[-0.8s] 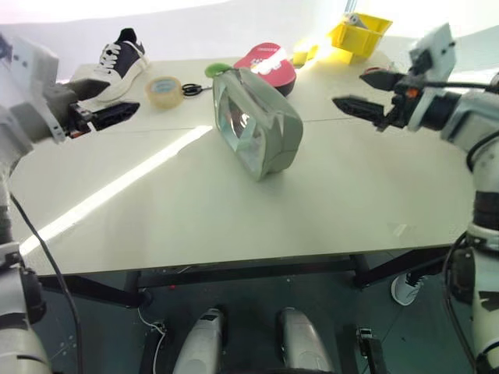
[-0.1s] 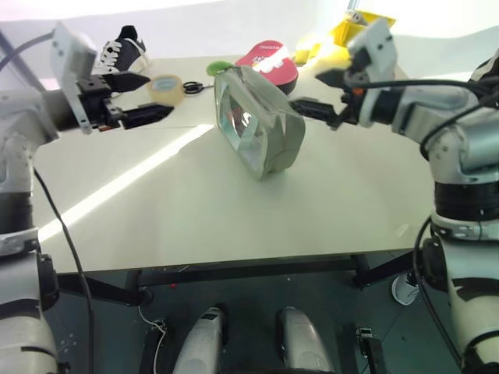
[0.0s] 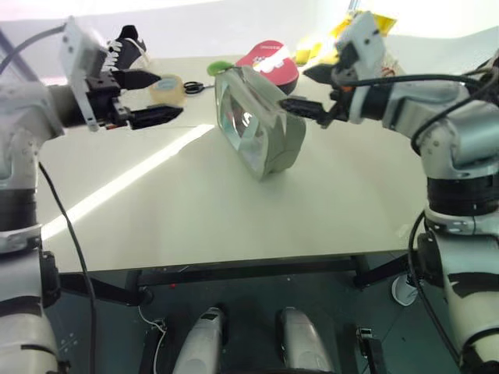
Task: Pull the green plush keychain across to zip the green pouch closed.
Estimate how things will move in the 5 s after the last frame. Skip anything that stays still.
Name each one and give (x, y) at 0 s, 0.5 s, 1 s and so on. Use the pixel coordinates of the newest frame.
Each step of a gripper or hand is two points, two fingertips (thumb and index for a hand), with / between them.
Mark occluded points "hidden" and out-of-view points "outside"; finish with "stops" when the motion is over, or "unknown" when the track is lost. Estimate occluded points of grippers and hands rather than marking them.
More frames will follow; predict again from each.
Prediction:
green pouch with clear window: (259, 122) (247, 144) (235, 166) (228, 166) (229, 150) (233, 156) stops
green plush keychain: (220, 69) (193, 100) (167, 131) (152, 137) (157, 126) (163, 136) (165, 136) (168, 136) (185, 131) (202, 126) (215, 125)
left gripper: (162, 78)/(184, 109) (155, 91)/(177, 122) (147, 104)/(170, 135) (140, 108)/(164, 140) (138, 103)/(162, 135) (141, 105)/(163, 137) (146, 115)/(167, 146) (154, 122)/(175, 152) (178, 121)/(193, 145) (202, 119)/(210, 139) (195, 129)/(204, 149)
right gripper: (302, 72)/(277, 103) (289, 98)/(271, 122) (275, 124)/(265, 141) (264, 135)/(259, 147) (263, 132)/(257, 144) (268, 140)/(263, 154) (275, 132)/(273, 162) (280, 140)/(279, 168) (282, 142)/(278, 162) (283, 143)/(278, 156) (284, 142)/(278, 152)
human hand: outside outside outside (441, 117)/(447, 125) (443, 116)/(449, 126) (444, 116)/(450, 126) (440, 106)/(445, 116) (435, 98)/(439, 108) (440, 108)/(445, 117) (445, 117)/(451, 127) (442, 114)/(448, 123)

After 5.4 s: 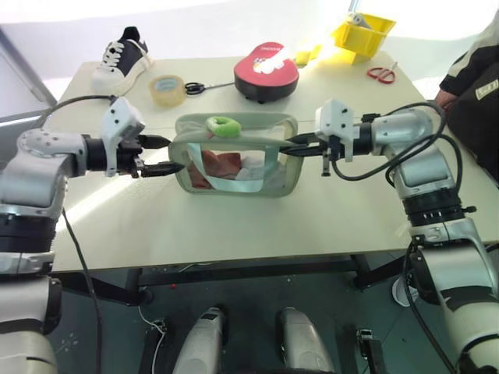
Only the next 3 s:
green plush keychain: (223, 127) (220, 130) (226, 132) (263, 131) (299, 131) (315, 141) (302, 167)
left gripper: (172, 143)/(186, 166) (175, 149)/(182, 159) (175, 154)/(179, 160) (176, 156)/(180, 162) stops
right gripper: (285, 140)/(279, 150) (265, 113)/(261, 144) (242, 93)/(235, 138) (272, 108)/(268, 138) (302, 122)/(300, 139) (316, 139)/(313, 151) (303, 161)/(296, 182)
human hand: (437, 105)/(442, 113) (432, 105)/(438, 112) (434, 113)/(441, 119) (430, 109)/(438, 116) (427, 106)/(434, 113) (429, 107)/(435, 115) (437, 115)/(444, 122)

